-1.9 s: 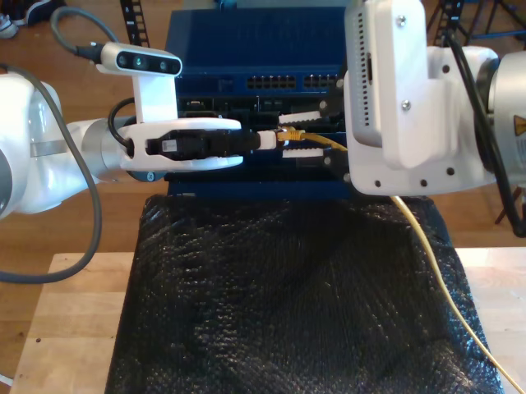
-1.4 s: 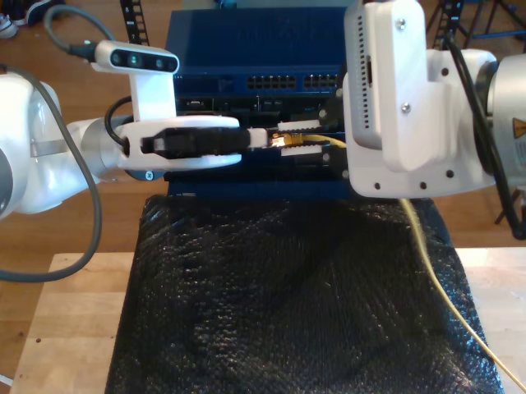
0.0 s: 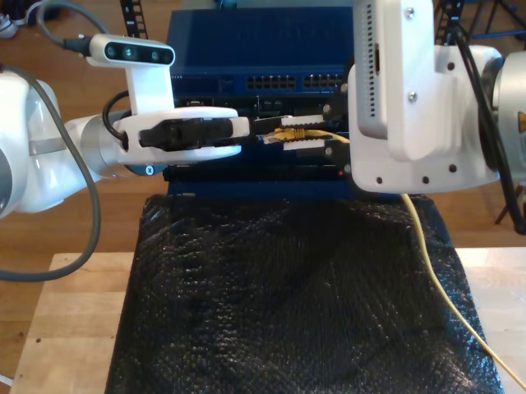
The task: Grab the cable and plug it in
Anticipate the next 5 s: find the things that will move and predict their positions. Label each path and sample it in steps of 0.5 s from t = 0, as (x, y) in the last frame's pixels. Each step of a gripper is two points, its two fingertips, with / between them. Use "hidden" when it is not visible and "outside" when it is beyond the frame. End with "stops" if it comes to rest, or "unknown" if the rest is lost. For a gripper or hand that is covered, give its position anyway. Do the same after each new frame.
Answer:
robot's left gripper: (279, 134)/(241, 133) (281, 134)/(246, 133) (282, 134)/(245, 133) (283, 135)/(247, 134) (287, 147)/(254, 146) (287, 147)/(255, 146) (287, 147)/(254, 146) (285, 147)/(263, 146) (284, 147)/(269, 146) (284, 149)/(274, 149) (284, 149)/(276, 149)
robot's right gripper: (296, 142)/(295, 130) (296, 141)/(295, 129) (296, 142)/(295, 129) (306, 137)/(305, 125) (307, 137)/(307, 125) (304, 140)/(304, 127) (302, 142)/(301, 130) (302, 145)/(301, 133) stops

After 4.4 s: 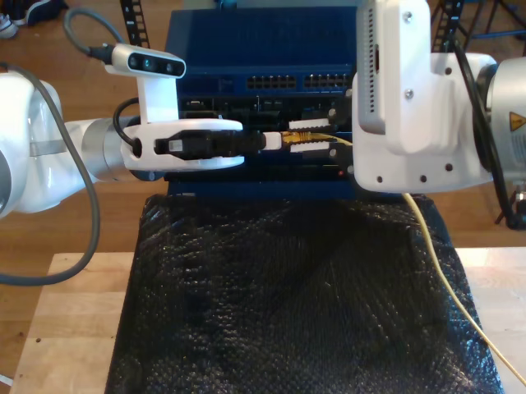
yellow ethernet cable: (422, 224) (426, 225) (424, 226) (432, 223) (443, 221) (459, 223) (476, 224) (498, 222) (503, 220) (497, 222) (467, 234)
robot's left gripper: (284, 148)/(272, 147) (284, 150)/(276, 149) (284, 150)/(274, 150) (287, 150)/(262, 149) (259, 133)/(231, 131) (189, 139)/(175, 143) (132, 184)/(125, 198) (80, 214)/(75, 241) (10, 249)/outside outside outside
robot's right gripper: (302, 146)/(302, 134) (302, 146)/(302, 134) (302, 147)/(302, 135) (304, 146)/(304, 135) (345, 116)/(346, 105) (369, 98)/(371, 87) (407, 115)/(410, 106) (436, 123)/(439, 115) (464, 133)/(467, 126) (449, 137)/(451, 130) (413, 165)/(414, 158)

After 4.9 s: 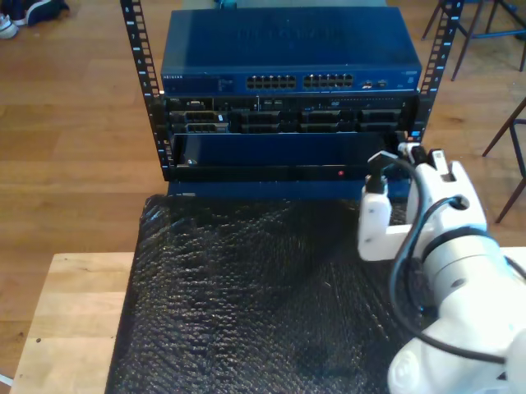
yellow ethernet cable: (472, 231) (450, 245) (446, 244) (445, 242) (443, 241) (443, 241) (434, 244) (427, 246) (421, 249) (418, 257) (417, 256)
robot's right gripper: (420, 160)/(421, 154) (393, 176)/(393, 170) (390, 172)/(390, 166) (390, 171)/(390, 165) (386, 169)/(386, 163) (388, 168)/(388, 162) (372, 158)/(372, 152) (359, 164)/(359, 158) (358, 156)/(358, 151) (352, 173)/(352, 168) (348, 164)/(348, 159)

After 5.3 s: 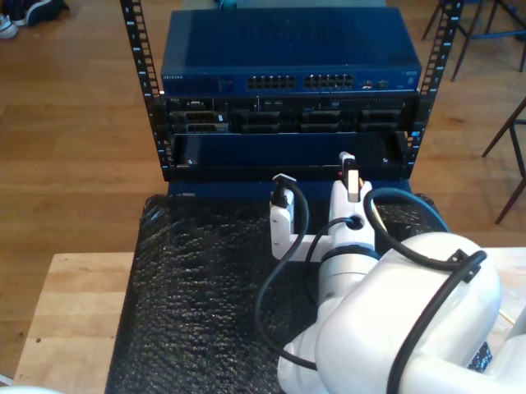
yellow ethernet cable: (417, 259) (422, 259) (424, 250) (425, 241) (422, 235) (418, 235) (421, 236) (421, 233) (421, 228) stops
robot's right gripper: (351, 171)/(351, 166) (360, 172)/(360, 166) (358, 173)/(358, 168) (362, 148)/(362, 143) (363, 132)/(364, 127) (351, 120)/(352, 115) (363, 120)/(364, 115) (359, 119)/(360, 115) (357, 109)/(358, 104) (364, 101)/(365, 97) (365, 100)/(366, 96)

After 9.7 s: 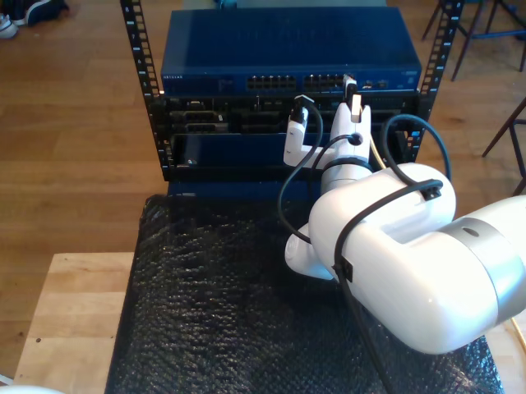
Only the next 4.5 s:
robot's right gripper: (354, 93)/(355, 89) (355, 94)/(356, 90) (356, 91)/(357, 87) (354, 91)/(355, 86) (351, 91)/(352, 87) (353, 89)/(354, 85) (349, 98)/(351, 88) (354, 104)/(358, 87) (353, 117)/(359, 91) (378, 136)/(386, 100)

